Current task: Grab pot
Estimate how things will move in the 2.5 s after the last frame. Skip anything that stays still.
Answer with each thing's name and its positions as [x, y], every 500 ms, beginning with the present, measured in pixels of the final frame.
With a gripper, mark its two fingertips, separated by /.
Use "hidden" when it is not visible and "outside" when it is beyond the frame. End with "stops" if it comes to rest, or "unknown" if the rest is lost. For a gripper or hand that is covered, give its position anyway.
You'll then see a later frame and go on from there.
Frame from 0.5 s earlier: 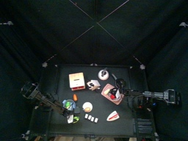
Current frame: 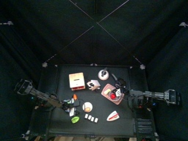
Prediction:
robot's left gripper: [81, 107]/[81, 114] [85, 107]/[83, 114] [85, 106]/[83, 113] stops
robot's right gripper: [111, 92]/[113, 90] [116, 93]/[120, 91] [117, 94]/[120, 92] [117, 93]/[120, 91] [116, 92]/[118, 91] [117, 91]/[117, 91]

